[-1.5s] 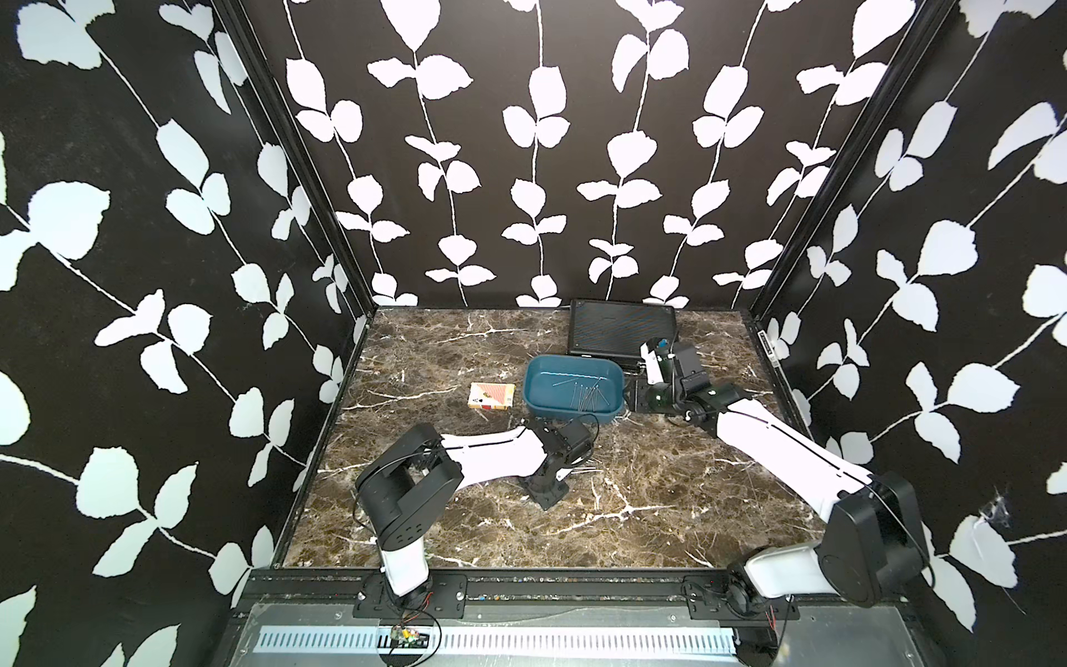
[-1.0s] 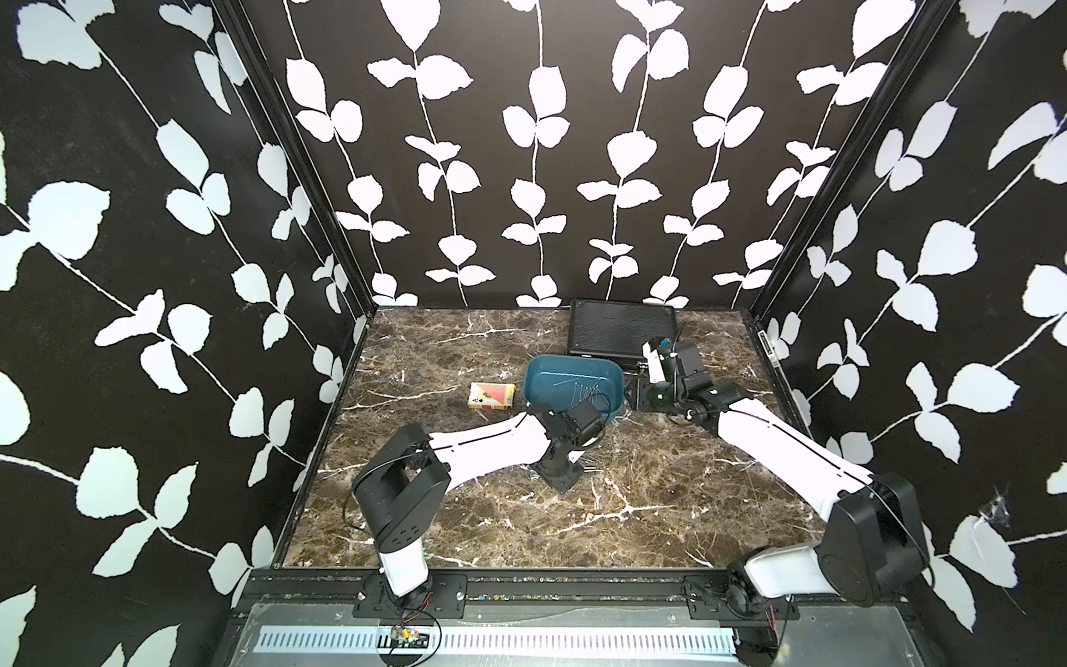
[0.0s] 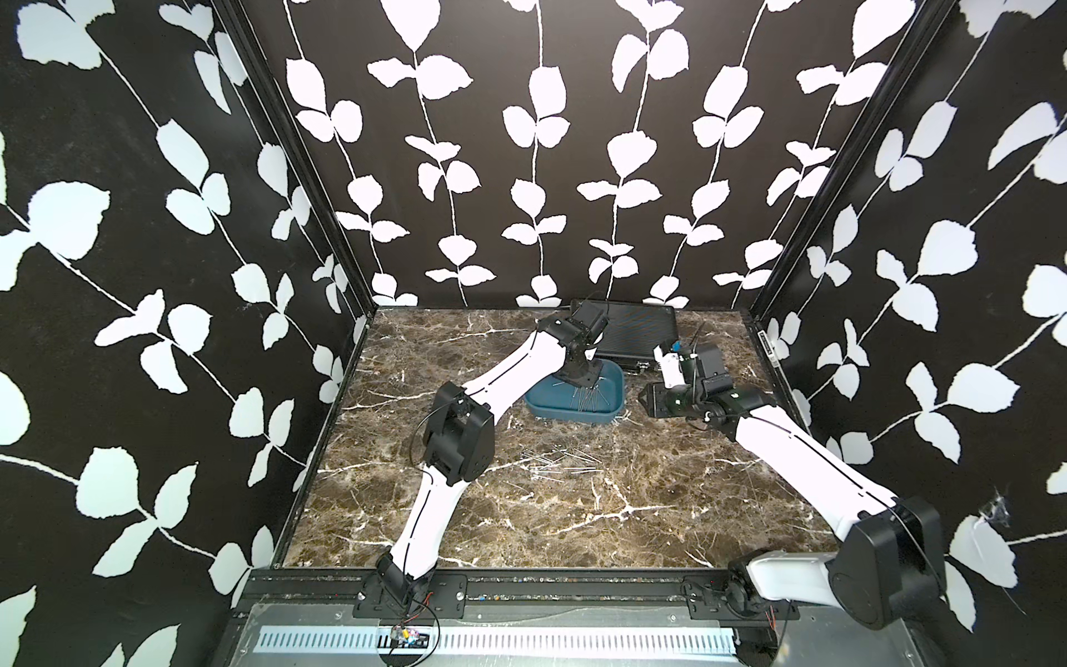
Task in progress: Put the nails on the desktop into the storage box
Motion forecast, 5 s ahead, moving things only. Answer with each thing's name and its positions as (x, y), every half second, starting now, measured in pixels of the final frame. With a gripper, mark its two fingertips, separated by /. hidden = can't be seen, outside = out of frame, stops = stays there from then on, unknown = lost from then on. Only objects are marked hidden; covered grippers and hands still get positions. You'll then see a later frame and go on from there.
robot's left gripper: (581, 379)/(582, 380) (577, 386)/(577, 386) (563, 391)/(574, 395) (496, 418)/(510, 419) (461, 433)/(477, 430) (449, 436)/(467, 432) (441, 438)/(460, 434) (434, 442)/(454, 438) (432, 442)/(453, 438) (437, 440)/(457, 434) (462, 410)/(479, 403)
robot's right gripper: (638, 397)/(654, 397) (631, 399)/(648, 395) (617, 405)/(634, 400) (558, 454)/(570, 439) (520, 486)/(527, 466) (516, 487)/(524, 468) (508, 487)/(516, 469) (513, 492)/(520, 475) (517, 488)/(518, 486) (529, 481)/(529, 481) (544, 429)/(546, 427)

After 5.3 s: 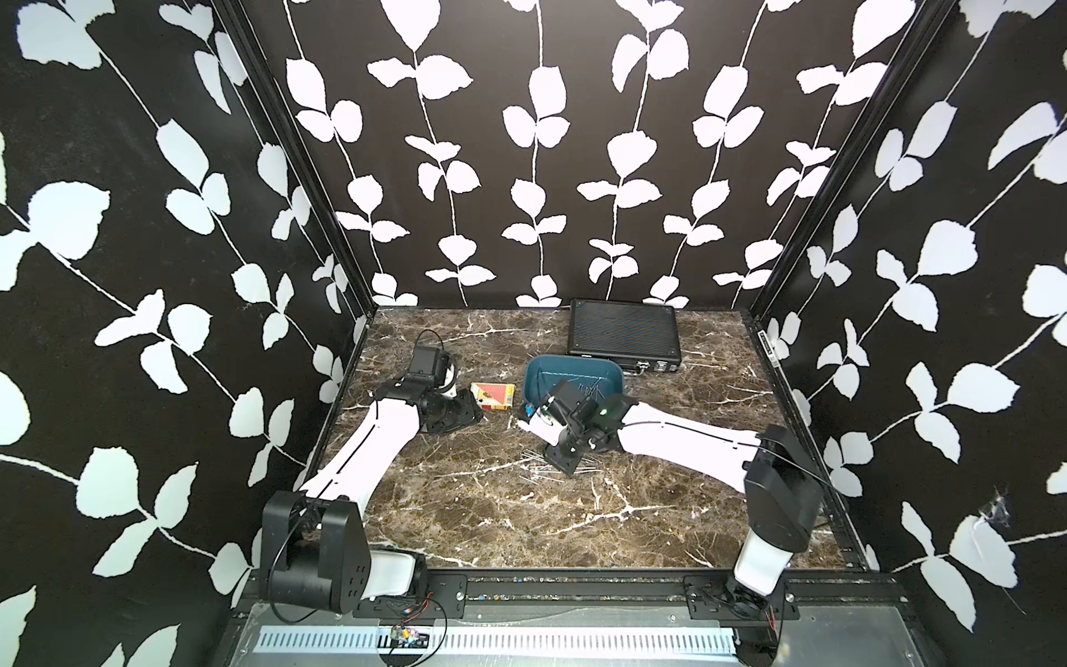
robot's left gripper: (463, 422)/(480, 415) (451, 433)/(469, 425) (450, 434)/(469, 426) (449, 436)/(468, 428) (446, 437)/(465, 429) (446, 438)/(466, 430) (456, 423)/(475, 415) (492, 426)/(509, 423) (510, 440)/(526, 441) stops
robot's right gripper: (545, 463)/(552, 453) (536, 499)/(541, 488) (538, 496)/(543, 485) (538, 498)/(543, 488) (534, 488)/(537, 482) (532, 480)/(532, 480) (552, 438)/(552, 438) (564, 458)/(573, 451) (599, 469)/(608, 458) stops

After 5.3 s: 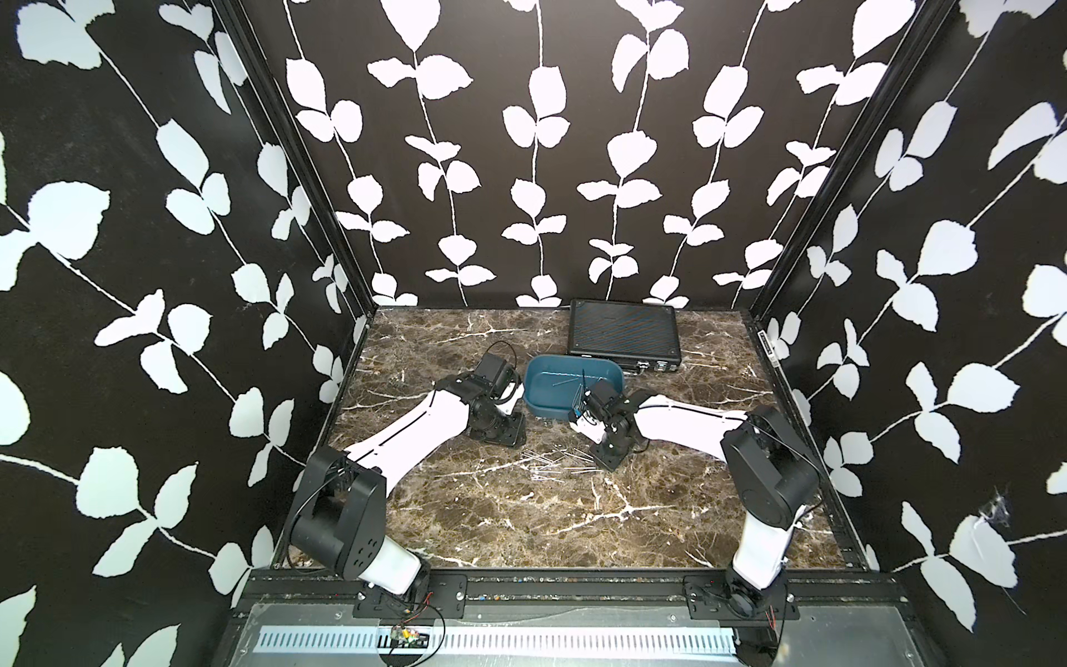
robot's right gripper: (597, 466)/(606, 456) (596, 463)/(603, 455) (595, 461)/(595, 460) (593, 456)/(593, 456) (588, 412)/(588, 412) (594, 395)/(594, 395) (591, 386)/(603, 386) (591, 454)/(602, 444) (587, 471)/(596, 458) (586, 466)/(594, 454) (581, 463)/(586, 455)

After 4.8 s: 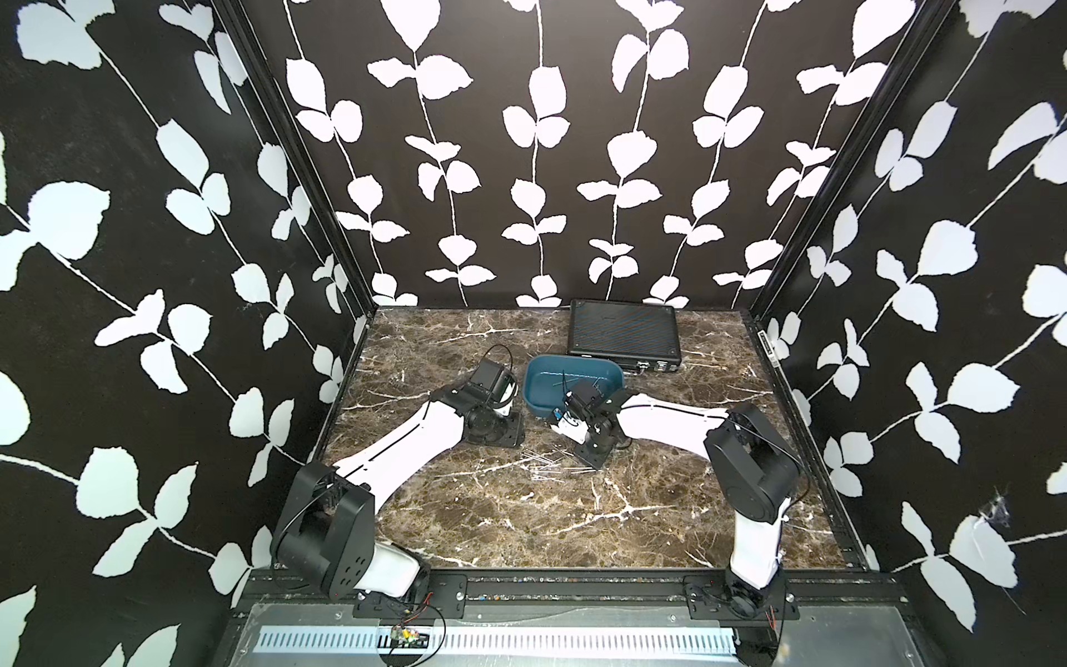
robot's left gripper: (505, 437)/(523, 438) (502, 437)/(520, 439) (502, 435)/(520, 437) (502, 430)/(520, 430) (512, 431)/(531, 432) (530, 434)/(549, 436) (521, 441)/(546, 444) (512, 445)/(539, 449) stops
robot's right gripper: (582, 463)/(589, 453) (582, 460)/(582, 460) (590, 445)/(590, 445) (593, 384)/(593, 384) (591, 390)/(591, 390) (599, 403)/(609, 402) (601, 471)/(608, 460) (602, 485)/(608, 473) (601, 482)/(607, 470) (586, 467)/(592, 456) (566, 459)/(573, 448)

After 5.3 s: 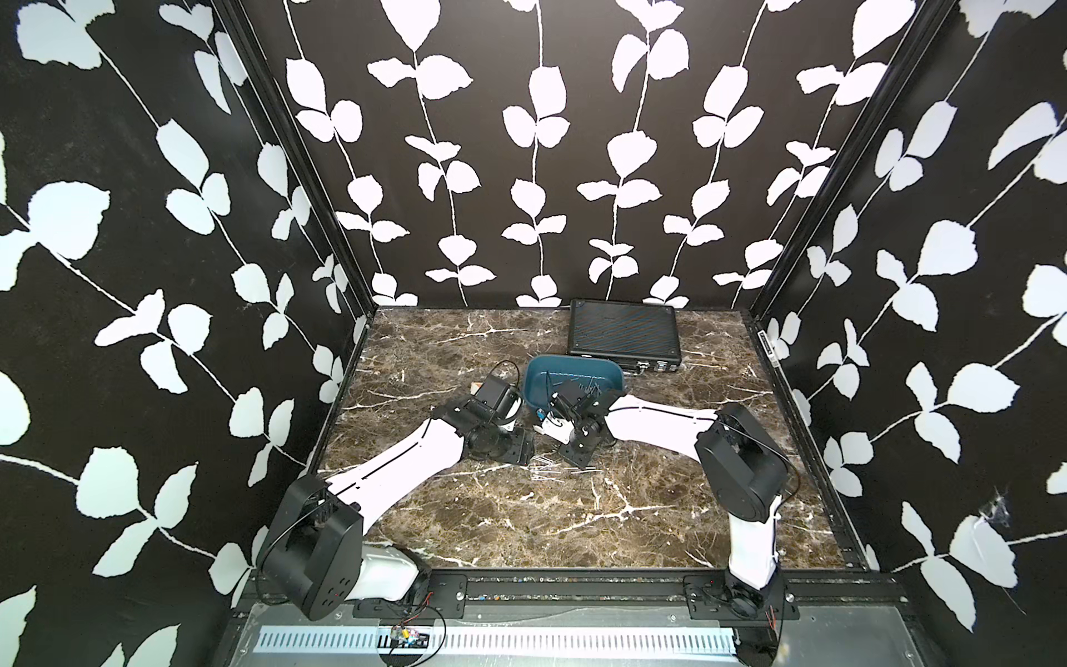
robot's right gripper: (565, 462)/(571, 451) (565, 462)/(571, 453) (571, 457)/(577, 448) (582, 448)/(582, 448) (581, 429)/(581, 429) (593, 380)/(593, 380) (588, 382)/(597, 384) (605, 413)/(614, 409) (591, 483)/(596, 472) (580, 483)/(584, 472) (575, 483)/(579, 473)

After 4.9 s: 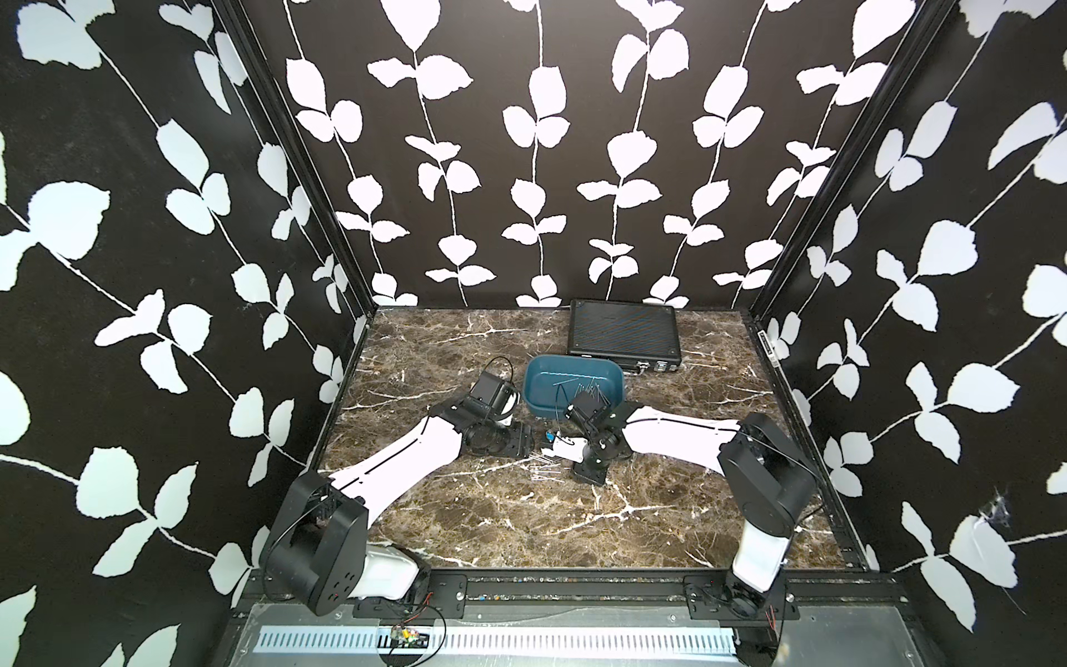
thin steel nail: (577, 469) (577, 469) (577, 469) (586, 452) (596, 435) (596, 409) (590, 390) (587, 395) hidden hidden hidden
robot's left gripper: (507, 445)/(533, 446) (505, 447)/(531, 448) (505, 449)/(531, 450) (505, 449)/(531, 450) (505, 449)/(531, 450) (512, 434)/(538, 434) (516, 432)/(542, 433) (559, 433)/(579, 443) (577, 448)/(590, 460) (573, 453)/(583, 464) (576, 457)/(579, 460)
robot's right gripper: (575, 482)/(579, 472) (574, 482)/(577, 471) (570, 474)/(573, 463) (582, 475)/(585, 465) (590, 467)/(590, 467) (583, 370)/(583, 370) (593, 372)/(594, 372) (607, 372)/(617, 373) (654, 380)/(666, 382) stops

